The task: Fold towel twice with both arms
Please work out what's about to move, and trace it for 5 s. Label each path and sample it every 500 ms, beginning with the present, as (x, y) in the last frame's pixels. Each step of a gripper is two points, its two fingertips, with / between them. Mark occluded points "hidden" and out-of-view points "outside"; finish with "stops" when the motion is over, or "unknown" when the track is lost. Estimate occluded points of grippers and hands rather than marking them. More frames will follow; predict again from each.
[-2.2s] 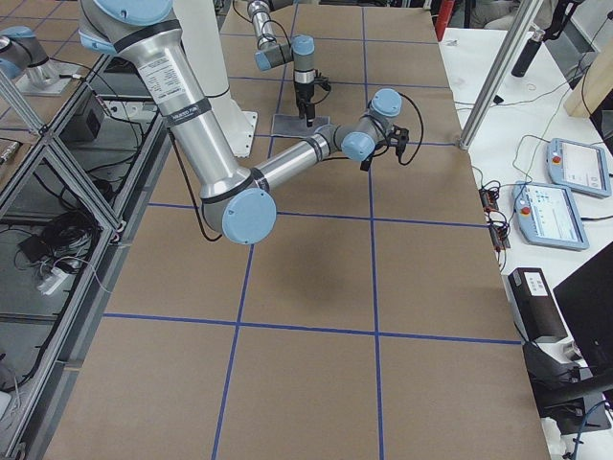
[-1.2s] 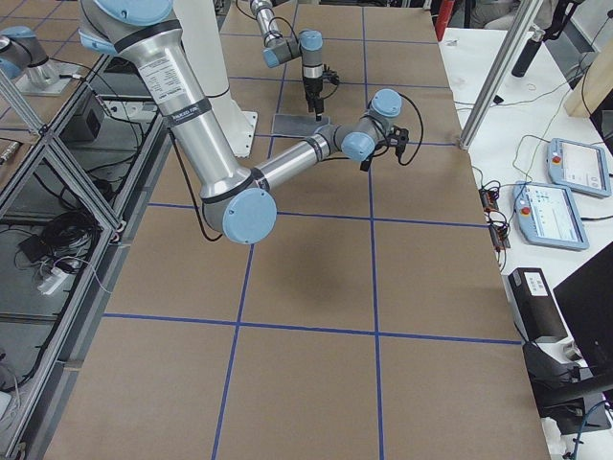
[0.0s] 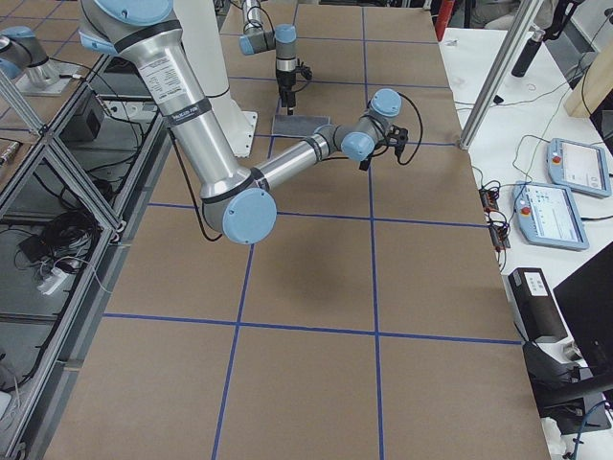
grey and pink towel: (301, 126) (301, 126) (301, 126) (301, 126) (301, 125) (304, 124) (311, 124) (325, 125) (330, 126) stops
robot's left gripper: (281, 107)/(287, 114) (278, 110)/(283, 117) (278, 112)/(282, 118) (278, 113)/(281, 118) (279, 115)/(280, 116) (280, 115)/(280, 115) (303, 109)/(303, 109) (326, 115)/(326, 115) (338, 112)/(338, 112) (341, 116)/(341, 116) (341, 115)/(347, 118)

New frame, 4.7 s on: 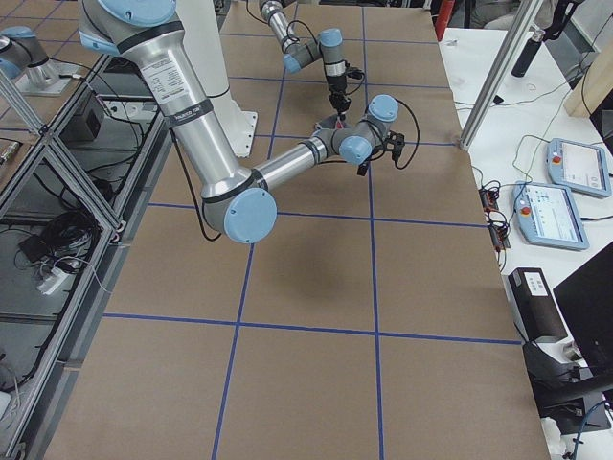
robot's left gripper: (342, 117)/(343, 117) (340, 113)/(350, 116) (338, 116)/(350, 120) (345, 122)/(357, 126) (350, 122)/(362, 126) (353, 120)/(365, 125) (373, 99)/(386, 103) (393, 53)/(403, 56) (385, 16)/(388, 24) outside outside
robot's right gripper: (364, 151)/(359, 172) (363, 152)/(358, 173) (363, 153)/(358, 174) (363, 153)/(359, 174) (363, 154)/(359, 174) (364, 154)/(359, 175) (372, 152)/(367, 174) (392, 173)/(391, 197) (401, 218)/(406, 243) (399, 247)/(403, 274) (388, 263)/(390, 292)

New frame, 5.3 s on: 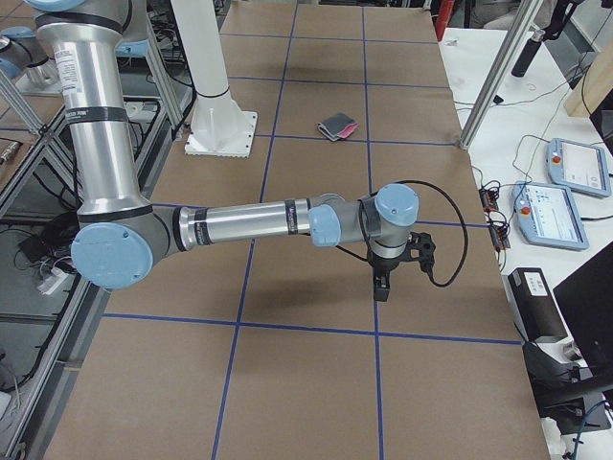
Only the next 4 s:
robot's right gripper: (378, 264)/(379, 295) (359, 269)/(360, 302) (344, 275)/(343, 308) (341, 282)/(340, 316) (340, 283)/(340, 317) (344, 284)/(346, 317) (347, 282)/(348, 315) (341, 287)/(340, 320) (337, 289)/(336, 322)

